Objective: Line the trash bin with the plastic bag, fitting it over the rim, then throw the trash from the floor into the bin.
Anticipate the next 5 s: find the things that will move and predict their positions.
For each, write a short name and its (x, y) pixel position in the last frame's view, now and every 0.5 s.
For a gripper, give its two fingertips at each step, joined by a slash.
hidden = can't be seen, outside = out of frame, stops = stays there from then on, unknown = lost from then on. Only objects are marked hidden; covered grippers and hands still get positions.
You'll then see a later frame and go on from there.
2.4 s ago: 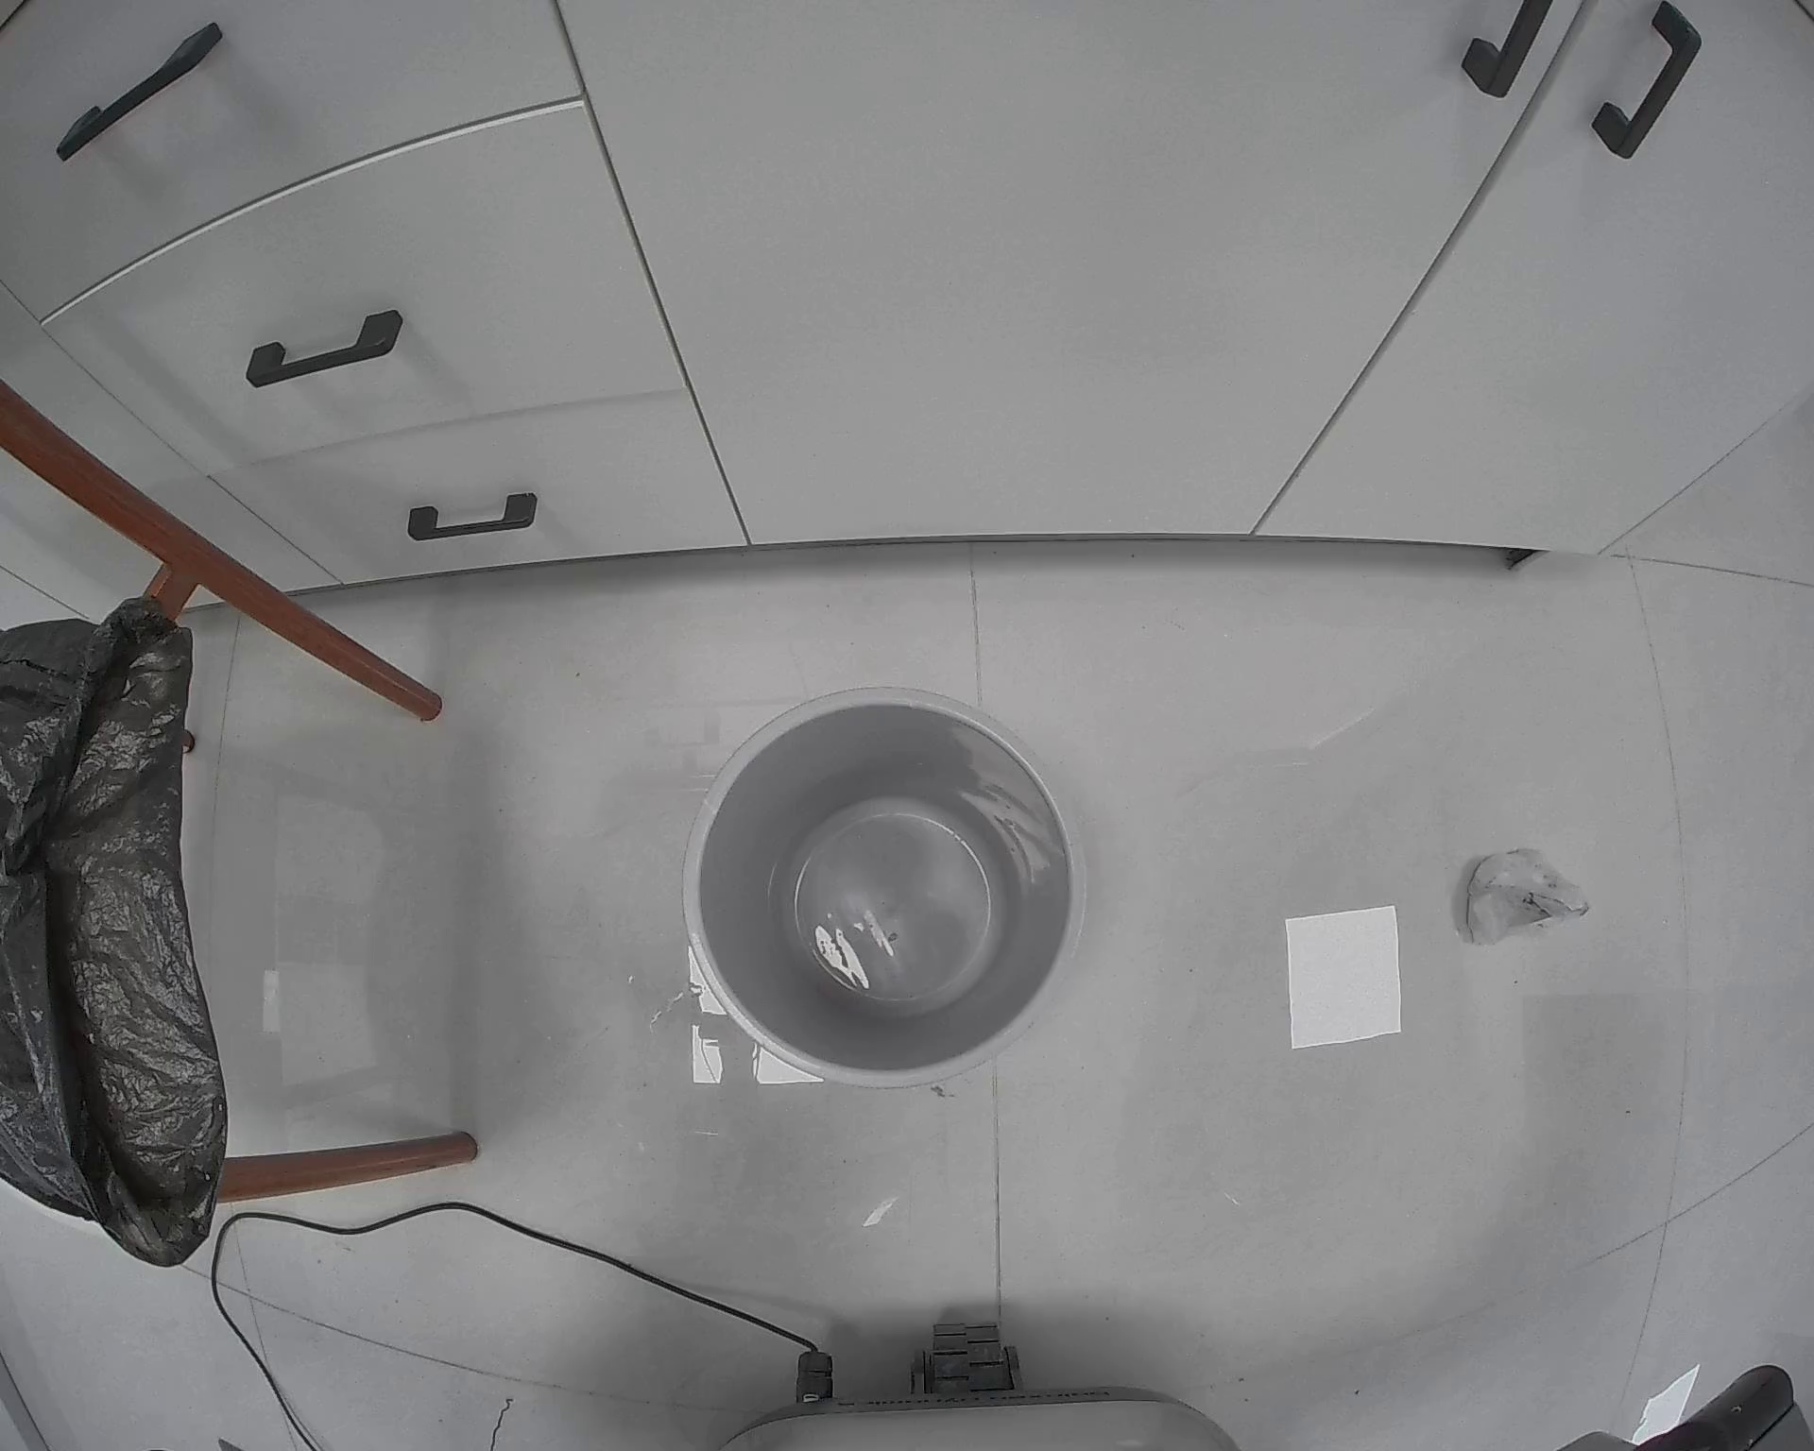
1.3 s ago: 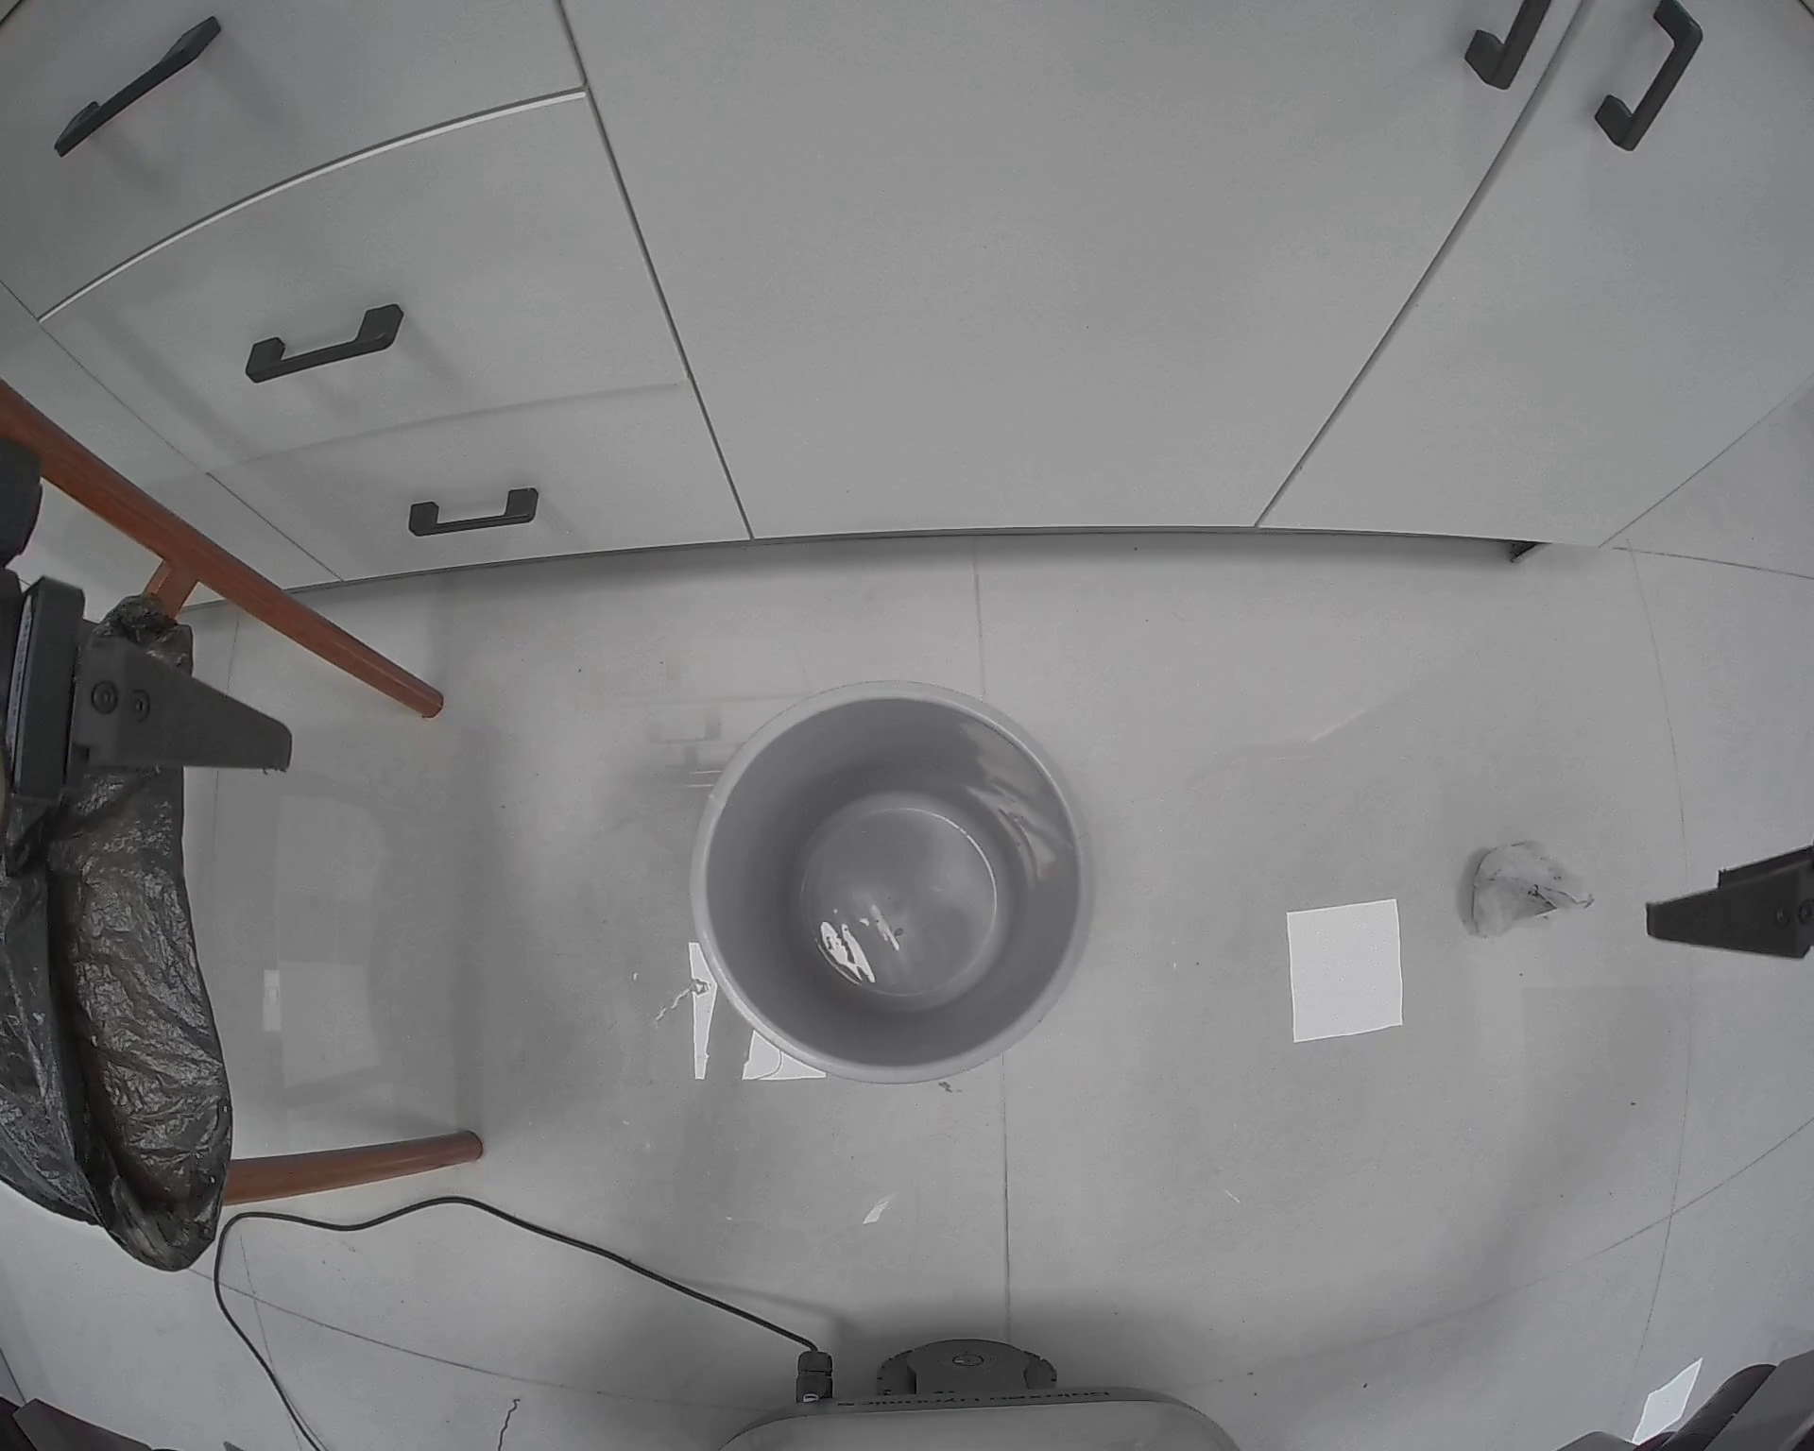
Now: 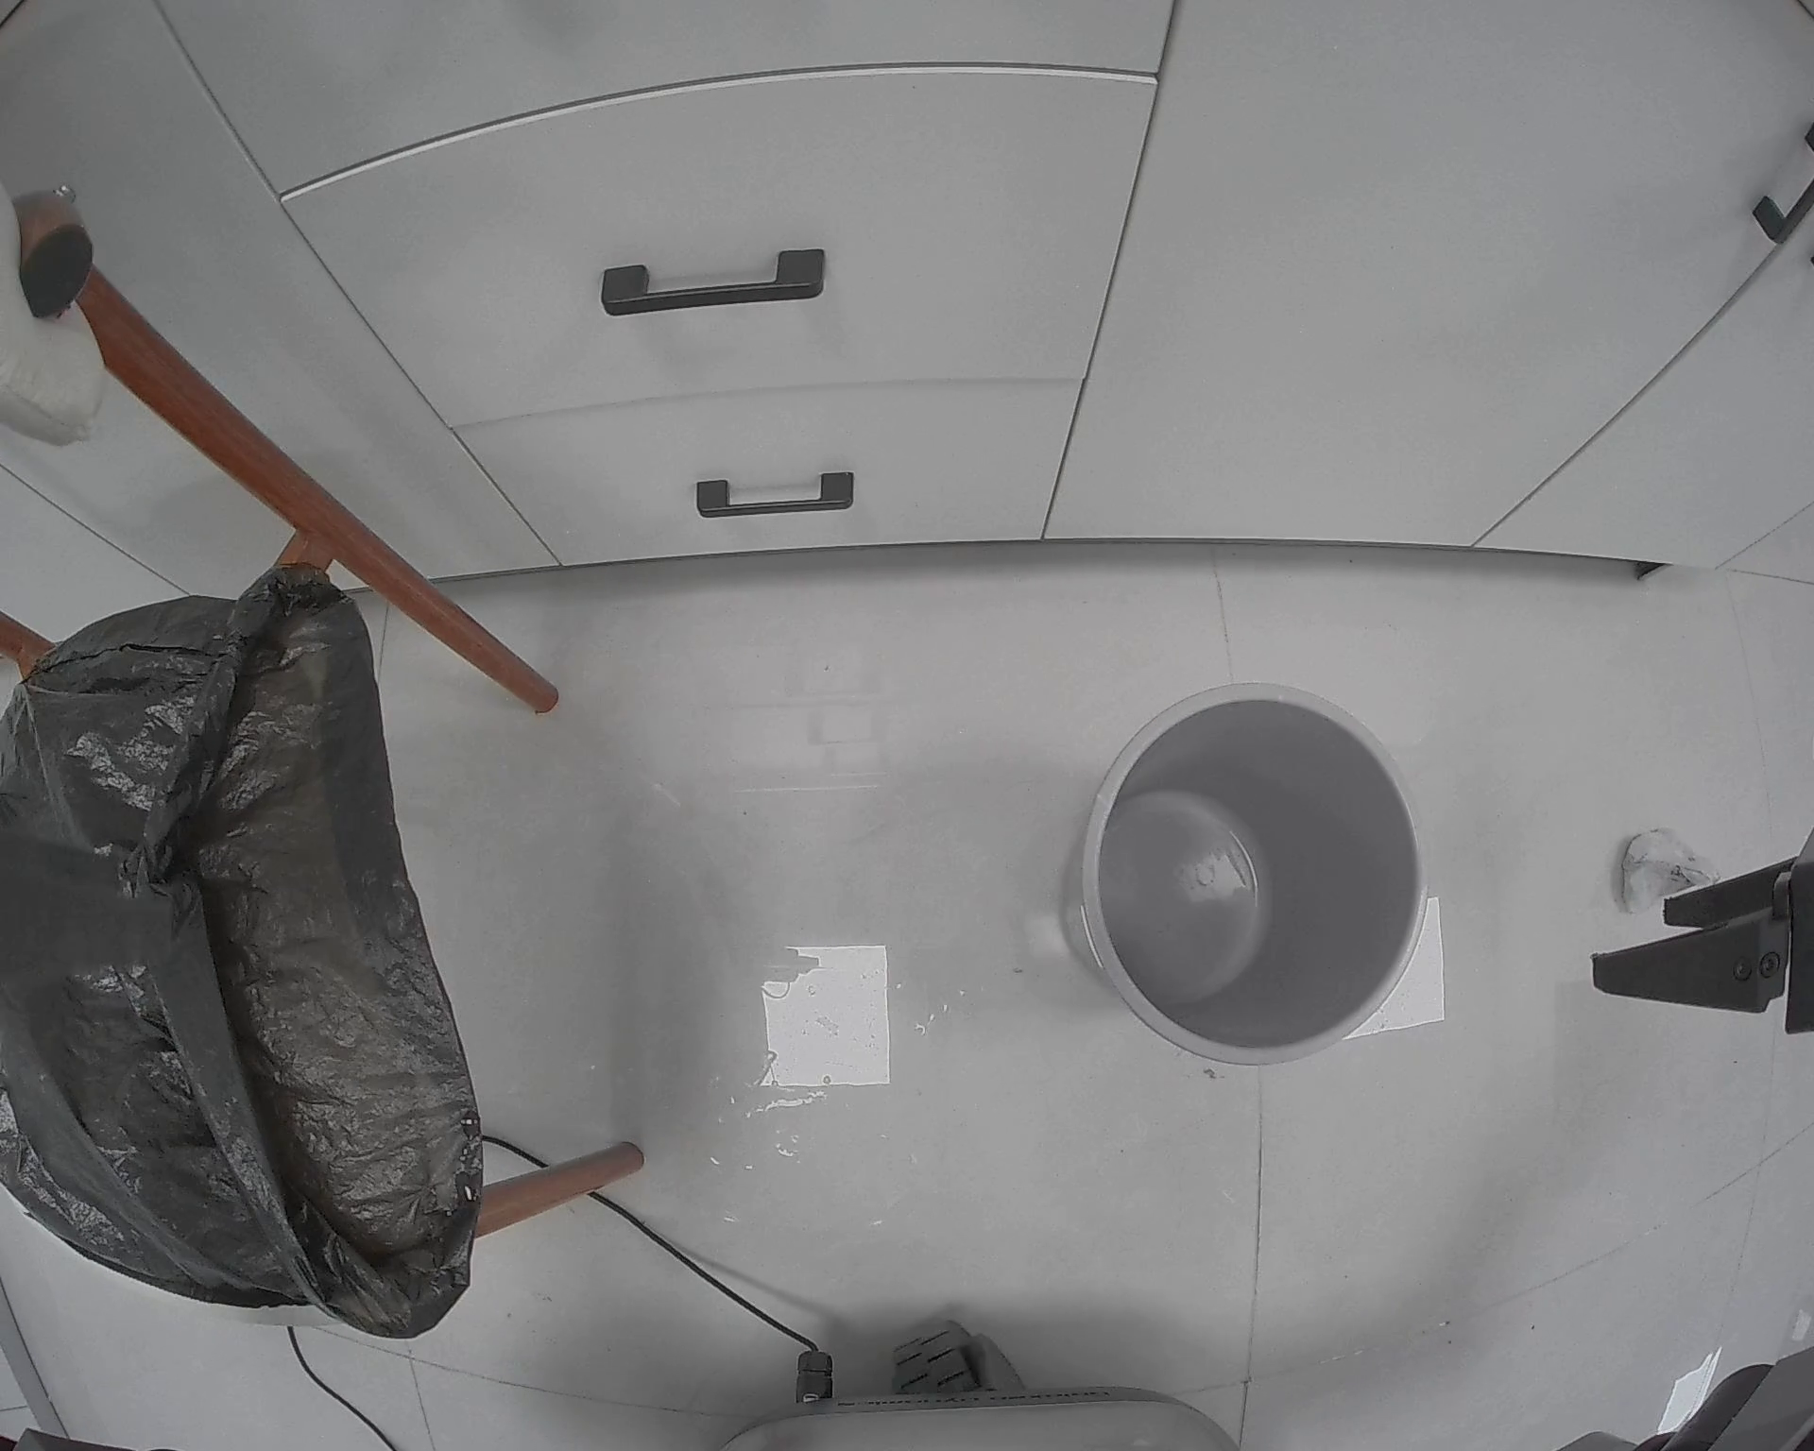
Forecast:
black plastic bag: (215, 946) (221, 964) (221, 964) (218, 893) (231, 895) (244, 897) stops
robot's left gripper: (94, 880)/(140, 926) (44, 830)/(44, 885) (28, 788)/(91, 796) (56, 808)/(117, 820) (77, 829)/(141, 841) (81, 881)/(172, 883) (111, 1002)/(212, 988) (164, 995)/(262, 972) (202, 1002)/(303, 976) (227, 986)/(323, 958) (274, 977)/(278, 976)
robot's right gripper: (1600, 958)/(1662, 908) (1618, 989)/(1671, 927) (1479, 780)/(1544, 809) (1302, 744)/(1404, 776) (1152, 673)/(1284, 716) (1061, 700)/(1211, 731) (992, 734)/(1152, 755) (992, 739)/(1152, 758) (1000, 733)/(1159, 754) stops

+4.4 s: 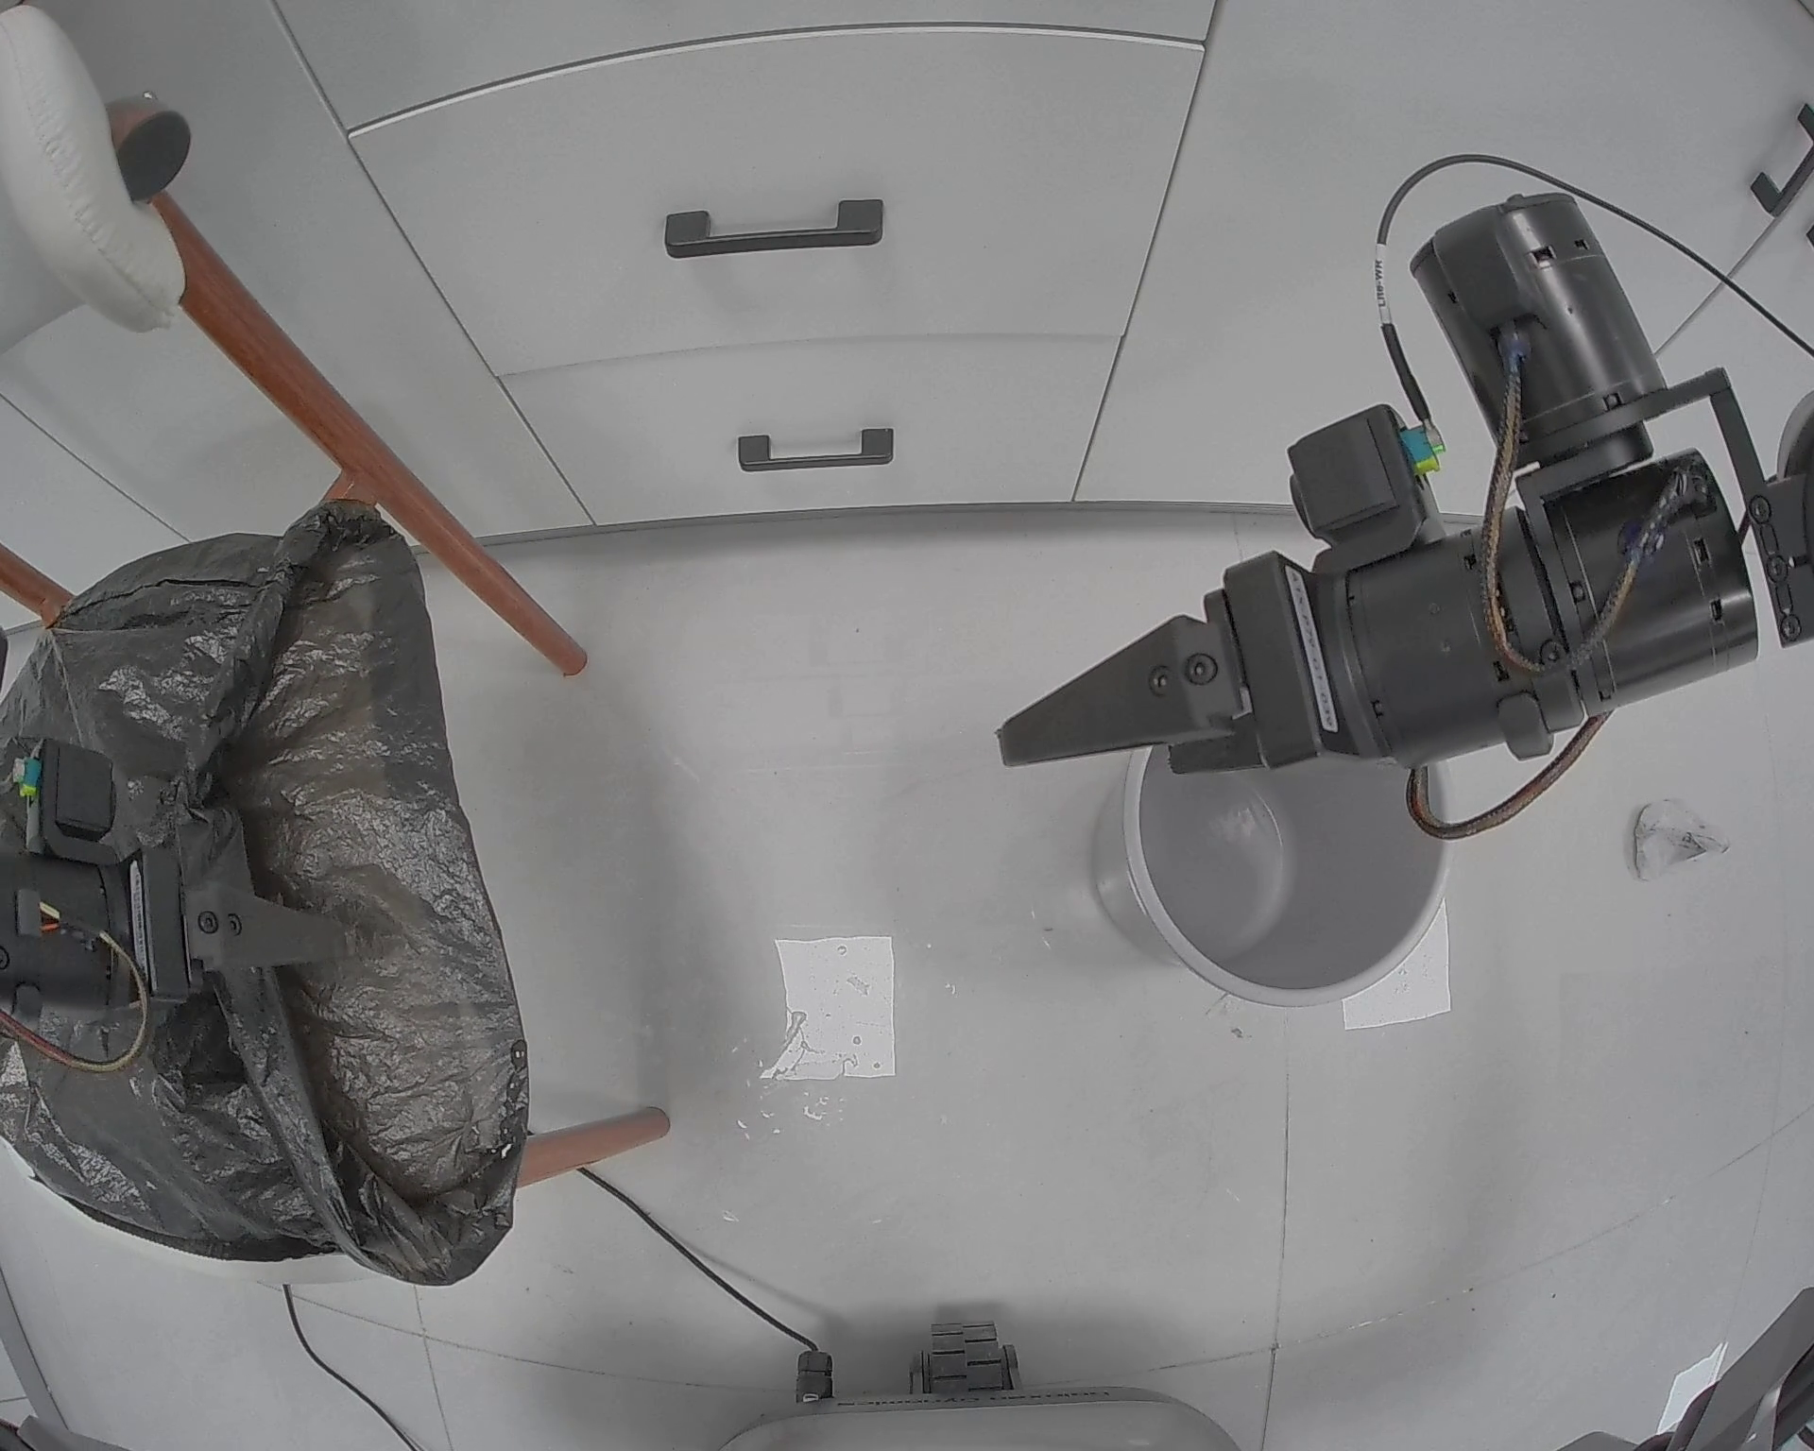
black plastic bag: (249, 898) (252, 896) (266, 887) (280, 853) (293, 800) (306, 747) (313, 710) (317, 673) (308, 680) (300, 685) (292, 687)
robot's left gripper: (221, 983)/(320, 954) (274, 977)/(278, 975) (258, 937)/(261, 934) (74, 724)/(73, 715) outside outside outside outside outside outside outside
robot's right gripper: (1005, 727)/(1163, 750) (1006, 727)/(1164, 749) (987, 727)/(1147, 750) (845, 752)/(1025, 765) (749, 793)/(938, 799) (638, 898)/(849, 883) (576, 949)/(792, 921) (610, 863)/(816, 868) (674, 860)/(860, 884) (829, 920)/(1016, 911) (1427, 710)/(1265, 736)

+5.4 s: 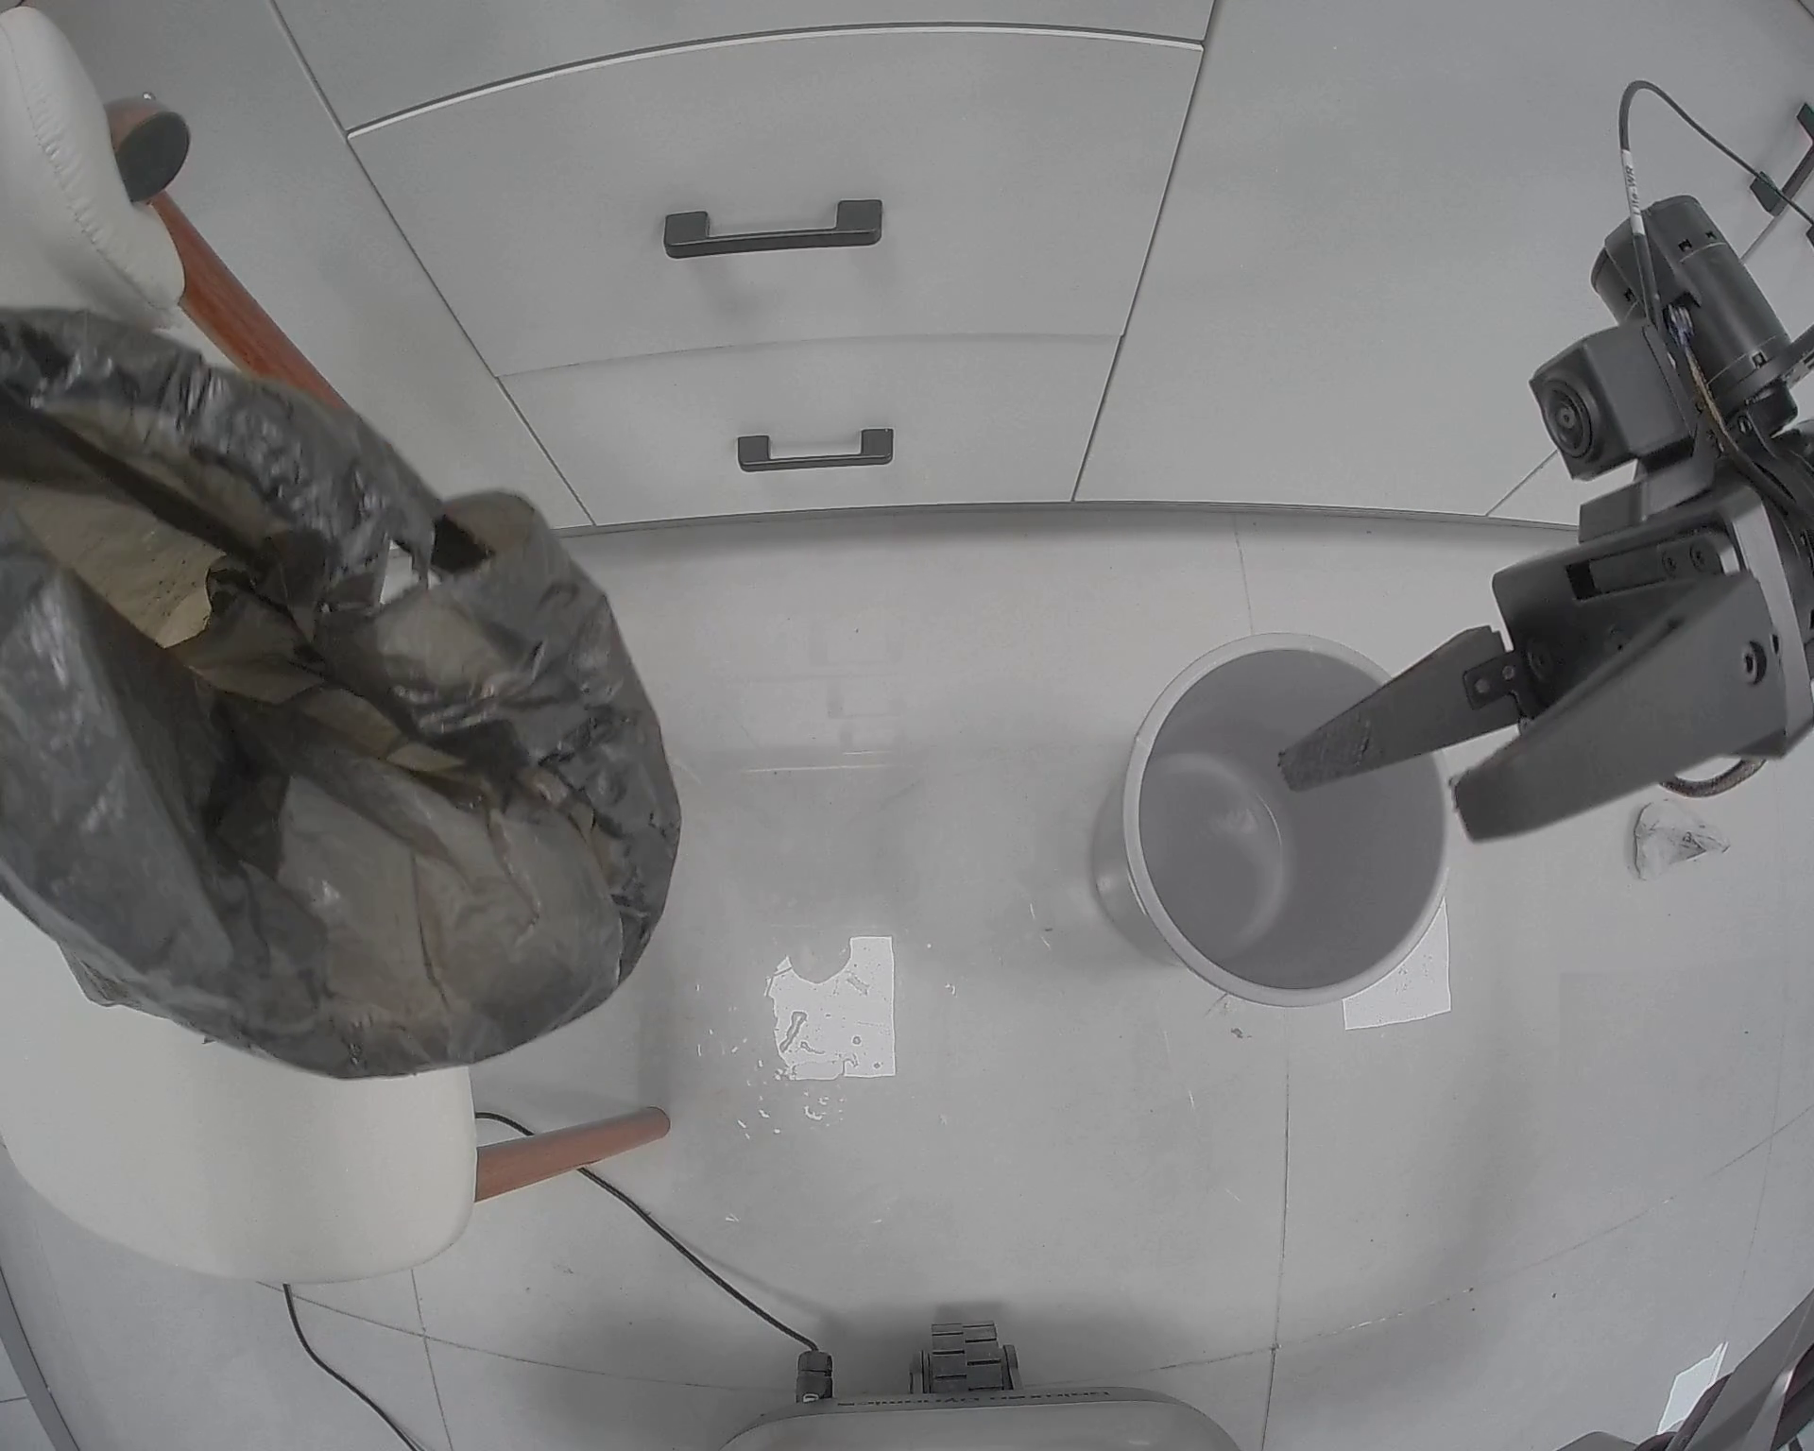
black plastic bag: (286, 689) (323, 555) (289, 510) (321, 580) (350, 639) (360, 641) (390, 650) (419, 659) (415, 668) (390, 676) (349, 686)
robot's right gripper: (1496, 771)/(1298, 753) (1296, 899)/(1133, 838) (1195, 923)/(1077, 863) (1130, 877)/(1043, 834) (1085, 841)/(1017, 808) (1058, 838)/(1002, 807) (1059, 835)/(1004, 805) (1030, 792)/(984, 779) (820, 914)/(859, 915) (851, 964)/(899, 973) (1309, 671)/(1164, 707)

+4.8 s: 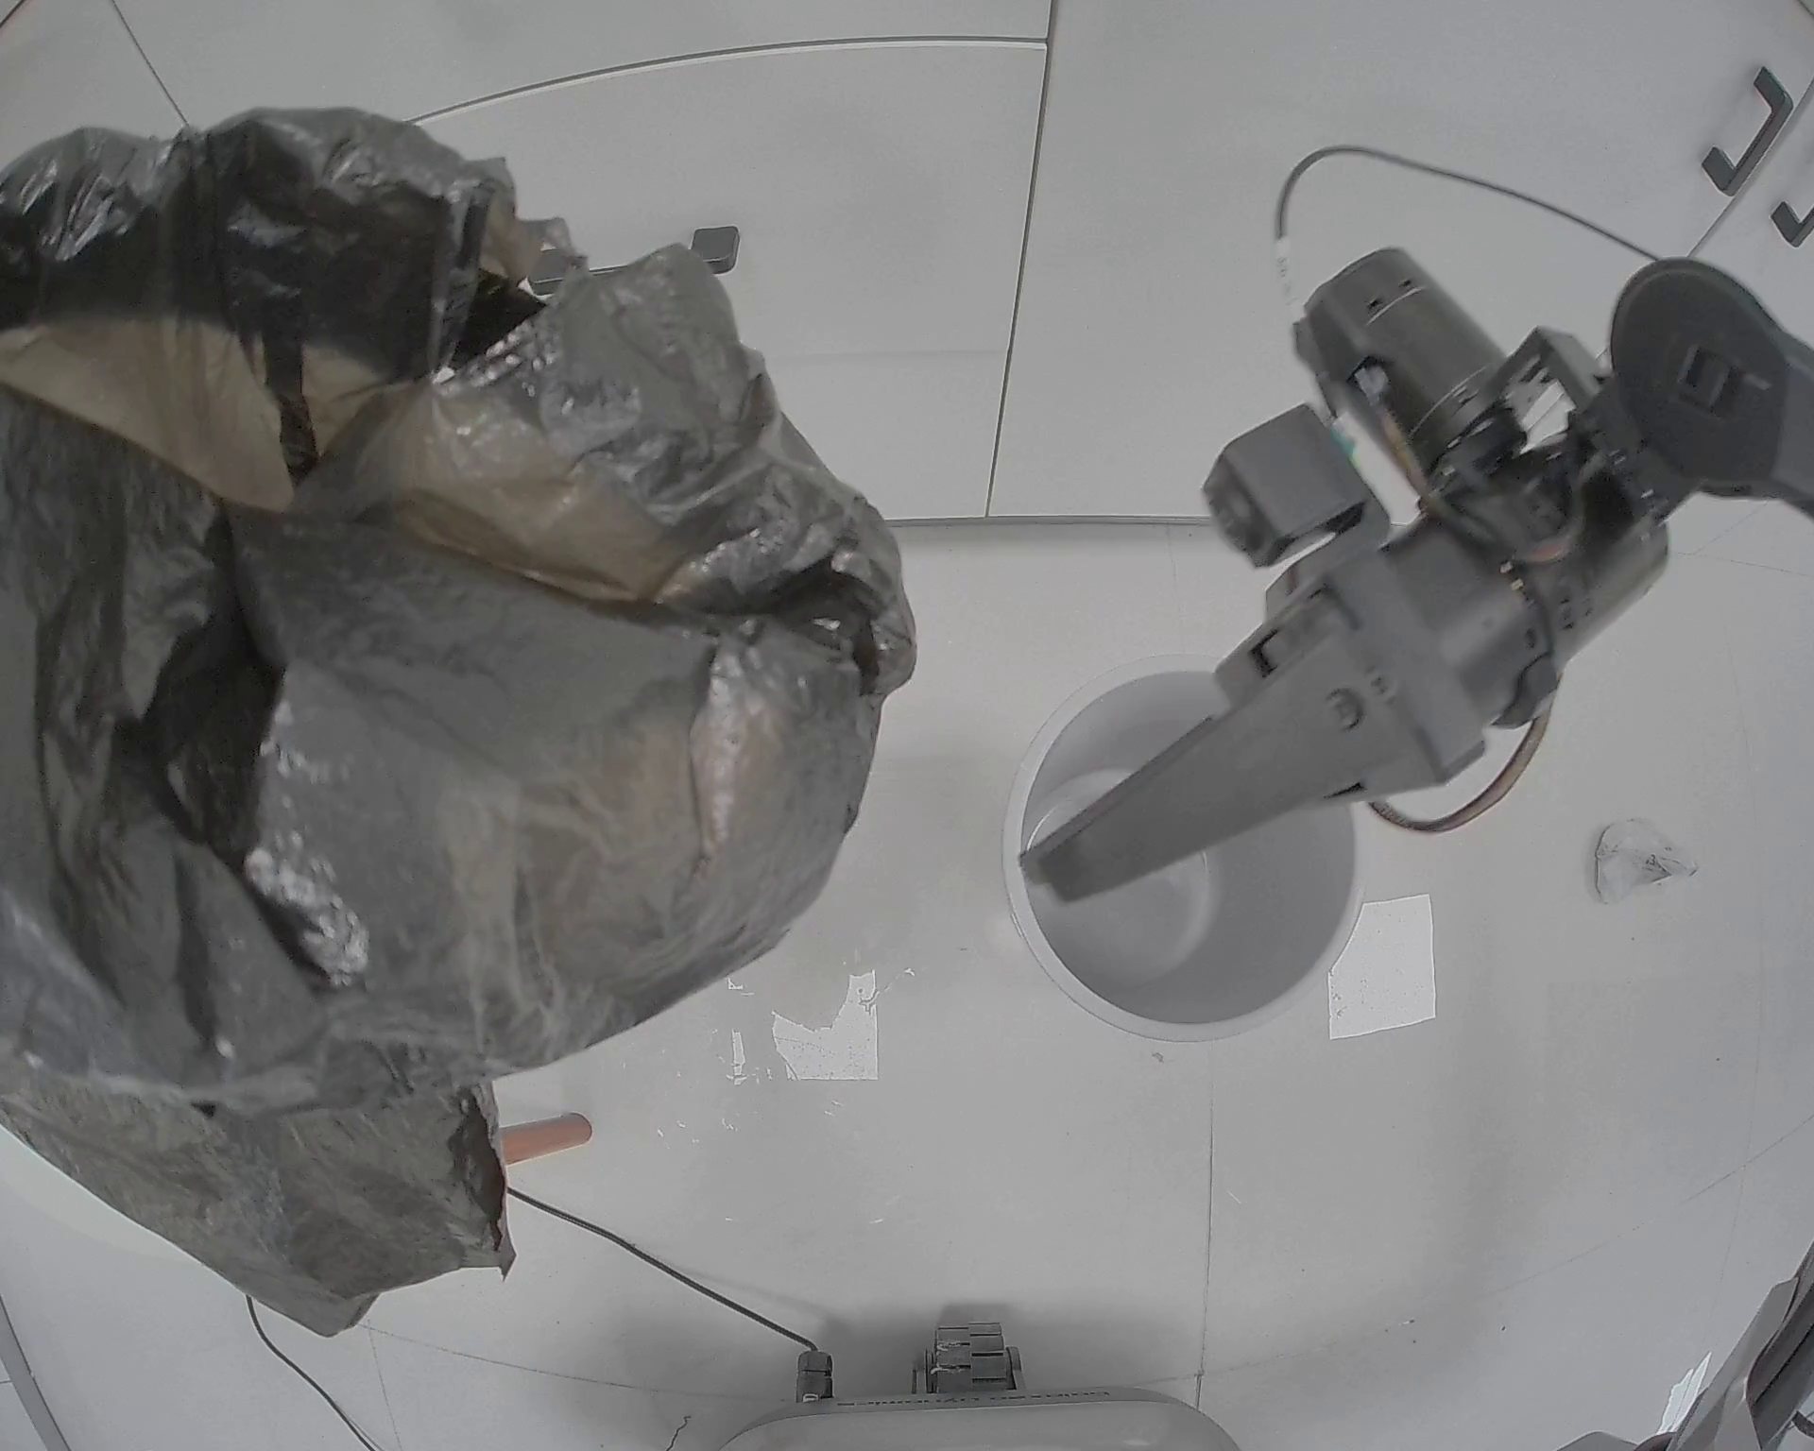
black plastic bag: (374, 680) (312, 694) (329, 703) (316, 730) (302, 643) (265, 550) (270, 552) (266, 575) (256, 609) (245, 635) (215, 680)
robot's right gripper: (1071, 839)/(1032, 848) (1505, 530)/(1322, 569) (1339, 357)/(1365, 411) (905, 59)/(1055, 305) (530, 331)/(802, 531) (391, 498)/(689, 632) (560, 570)/(800, 689) (757, 442)/(931, 597) (729, 431)/(904, 583) (659, 396)/(842, 548) (441, 394)/(664, 543)

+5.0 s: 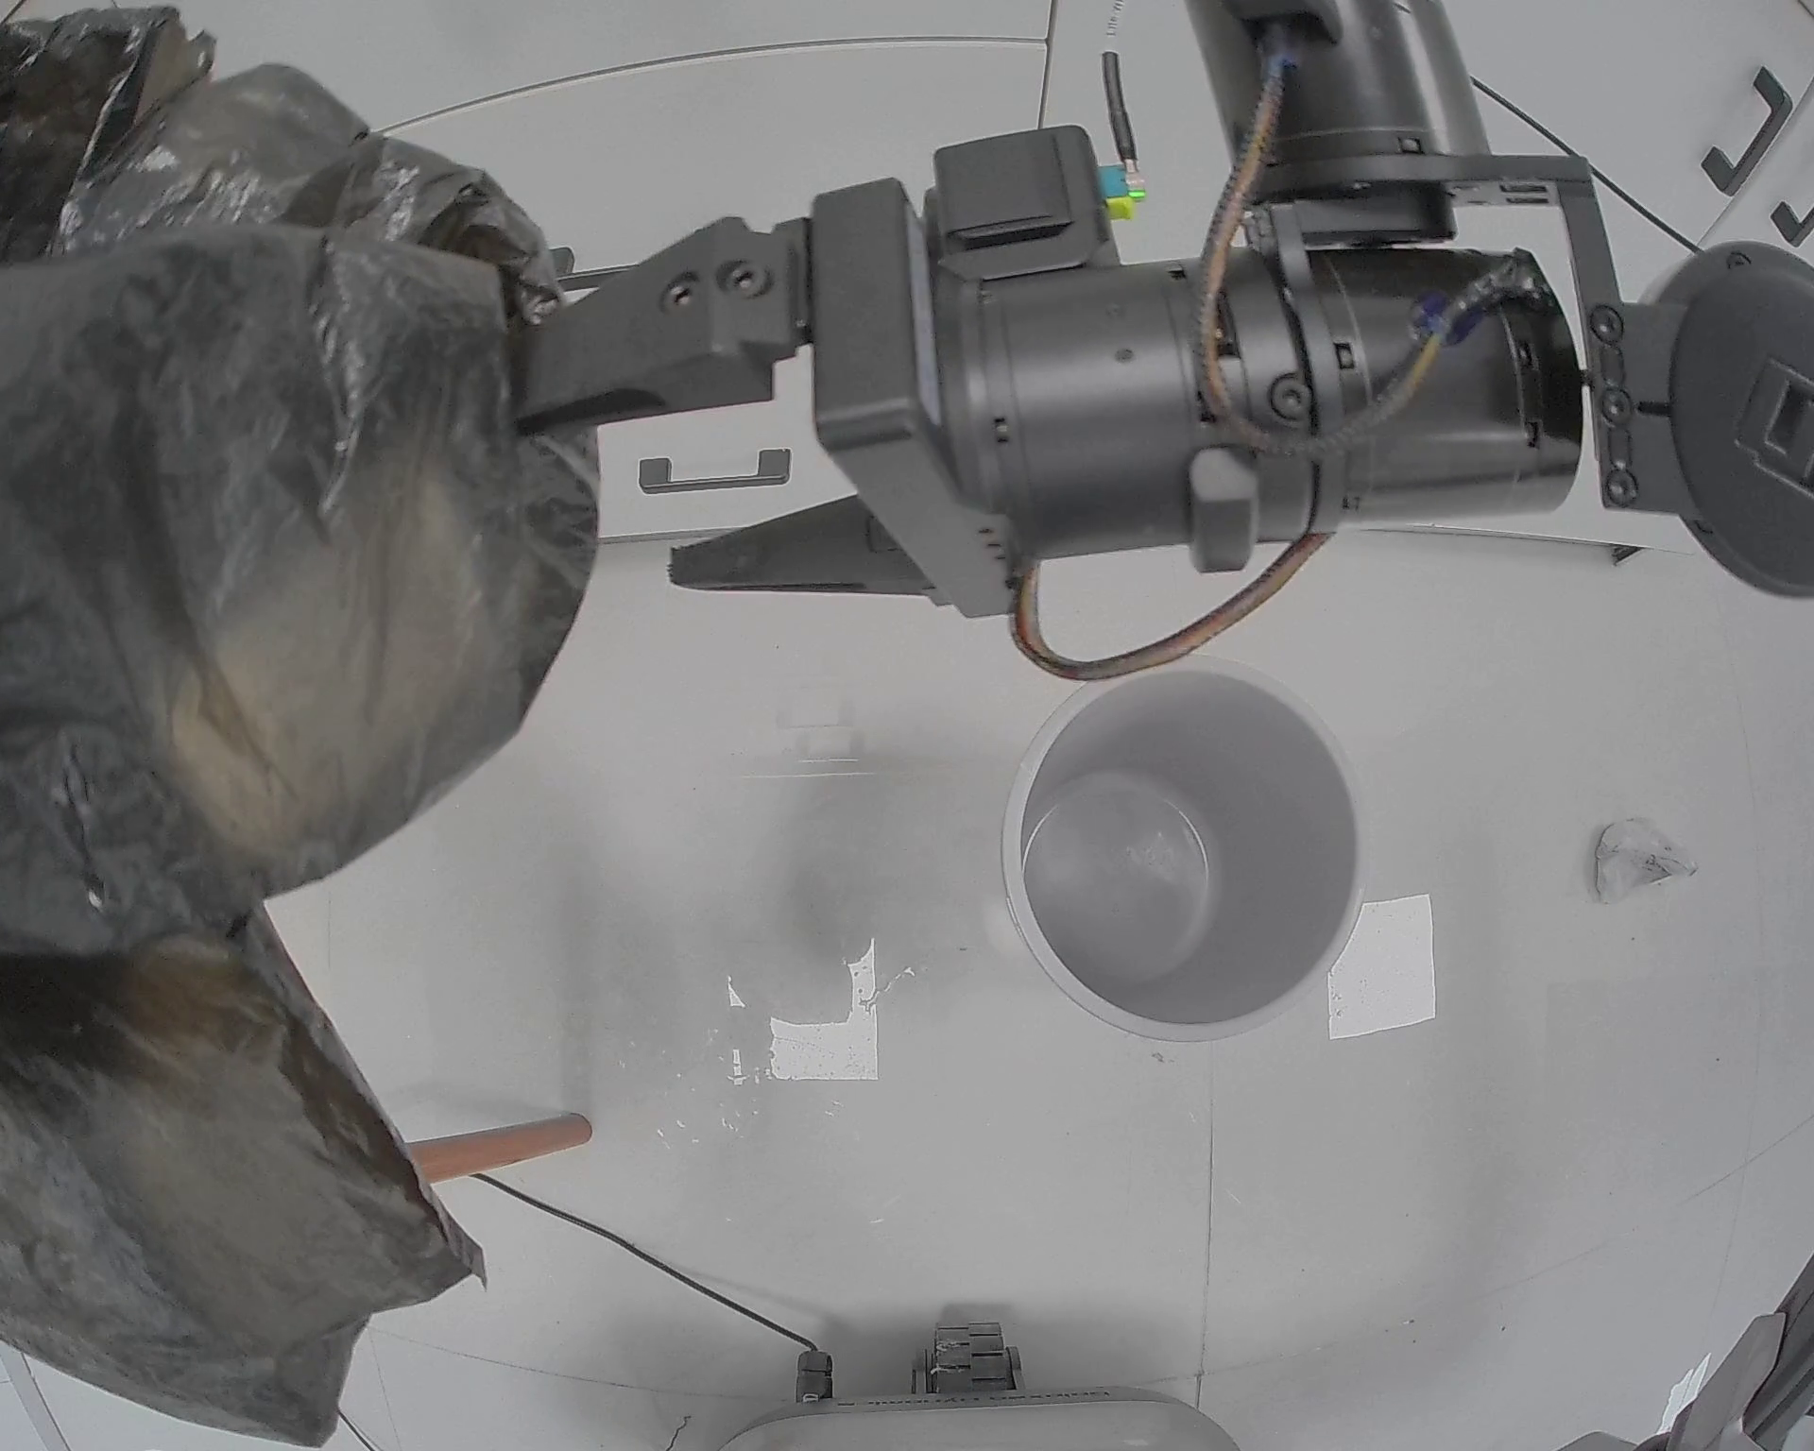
black plastic bag: (215, 680) (147, 774) (164, 751) (206, 728) (247, 705) (277, 676) (263, 661) (250, 676) (294, 680) (355, 785) (371, 757)
robot's right gripper: (441, 394)/(664, 543) (314, 611)/(546, 697) (459, 713)/(469, 716) (553, 641)/(564, 646) (976, 465)/(983, 474) (1232, 504)/(1235, 513) (1270, 500)/(1271, 509) (1330, 497)/(1328, 507) (1362, 522)/(1358, 533) (1351, 689)/(1348, 696) (1340, 733)/(1339, 739)

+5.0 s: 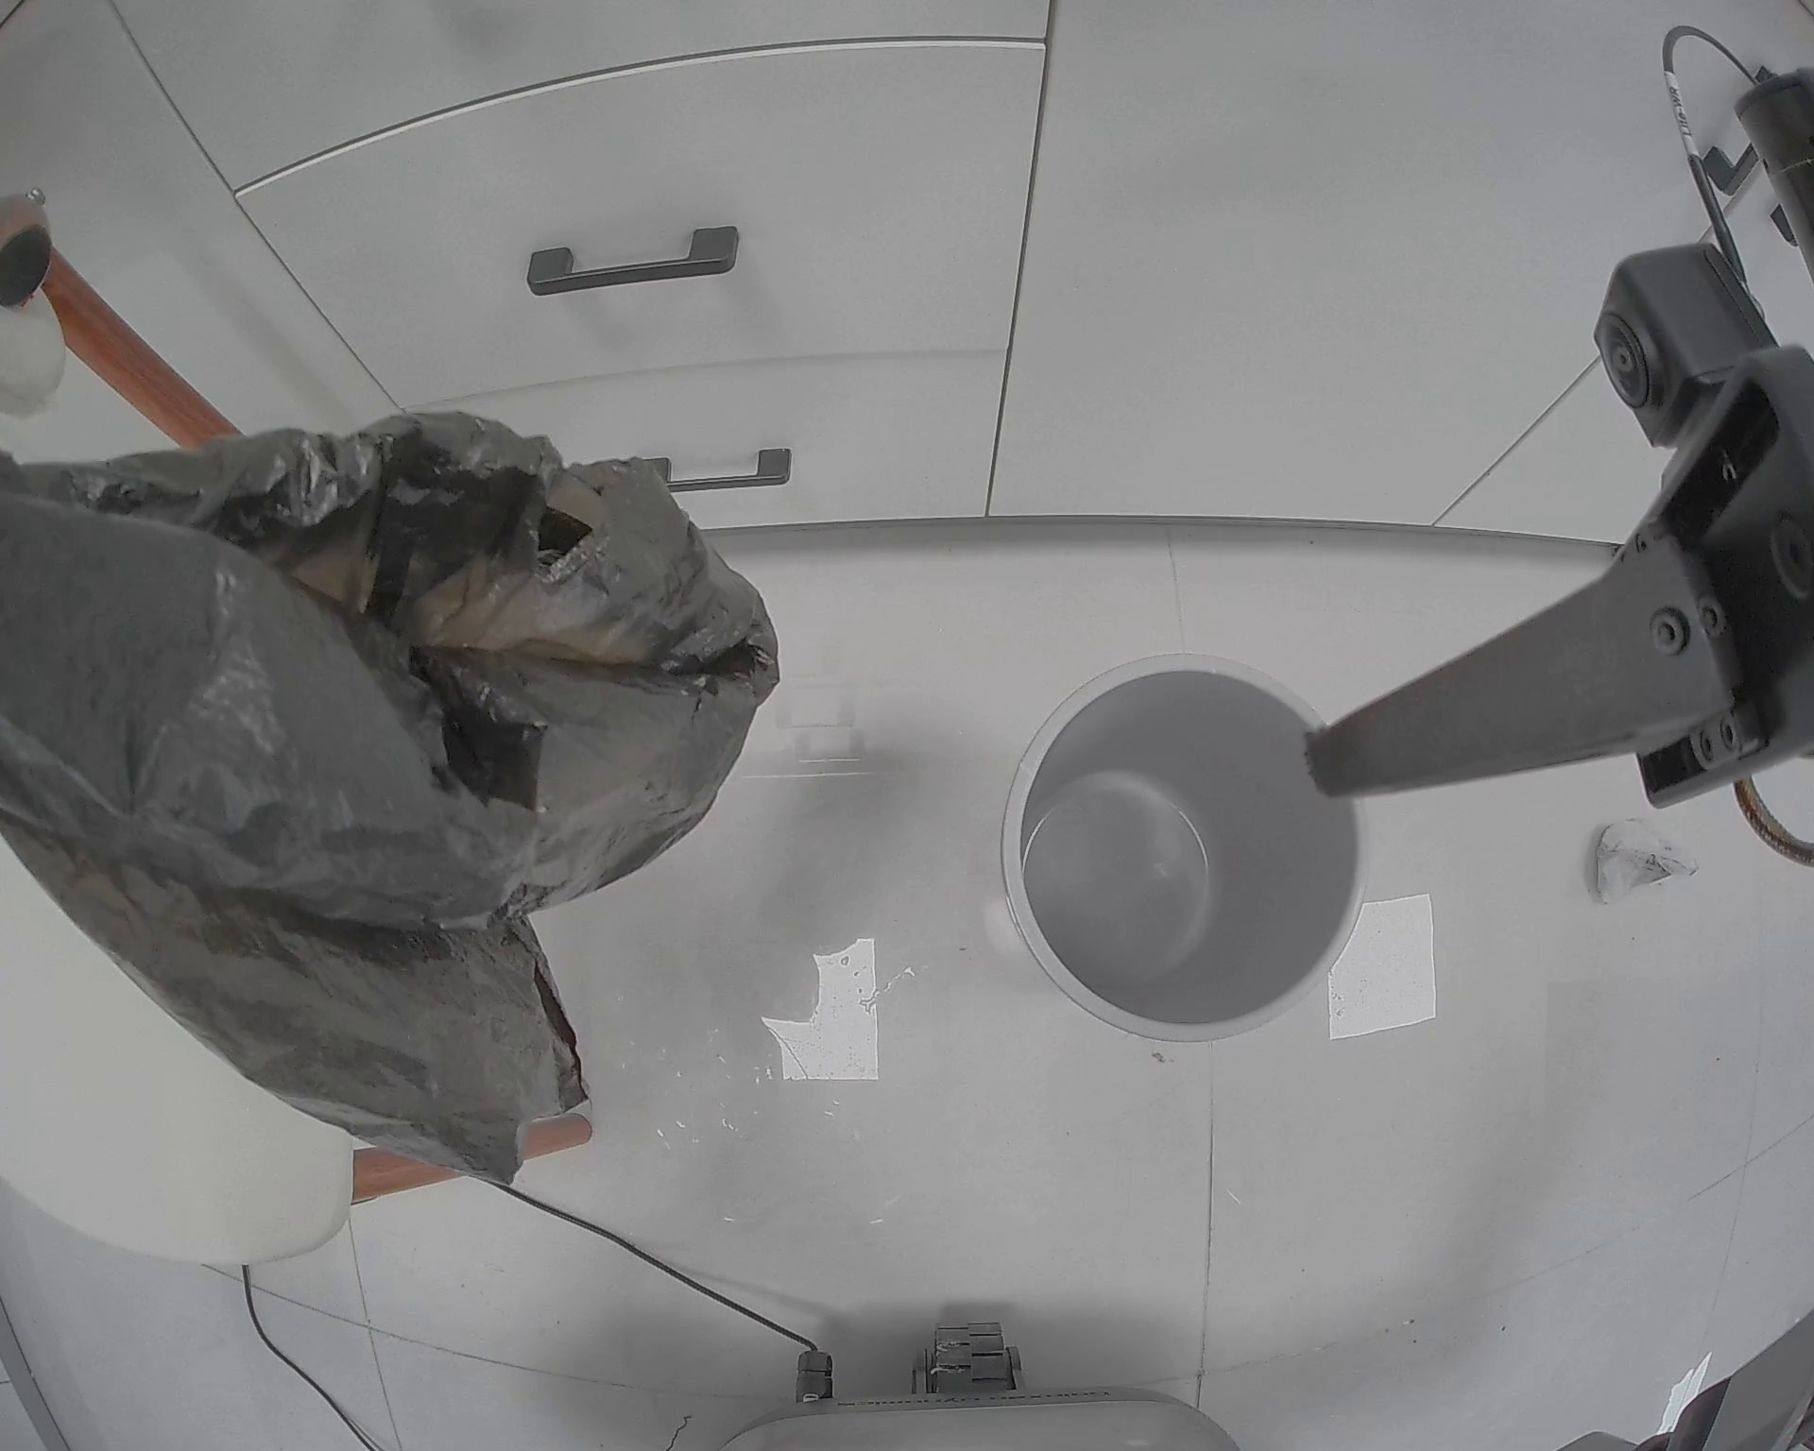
black plastic bag: (371, 757) (439, 844) (391, 802) (410, 755) (415, 530) (291, 572) (226, 517) (317, 581) (235, 595) (227, 587) (249, 623)
robot's left gripper: outside (47, 655)/(37, 658) (109, 640)/(105, 644) (116, 463)/(111, 463) outside stops
robot's right gripper: (1340, 733)/(1339, 739) (1321, 779)/(1320, 783) (1312, 788)/(1312, 791) (1300, 791)/(1299, 795) (1240, 820)/(1241, 823) (1129, 818)/(1133, 820) (1046, 796)/(1051, 797) (917, 588)/(1034, 711) (833, 50)/(895, 397) (629, 166)/(737, 514) (555, 152)/(663, 511)

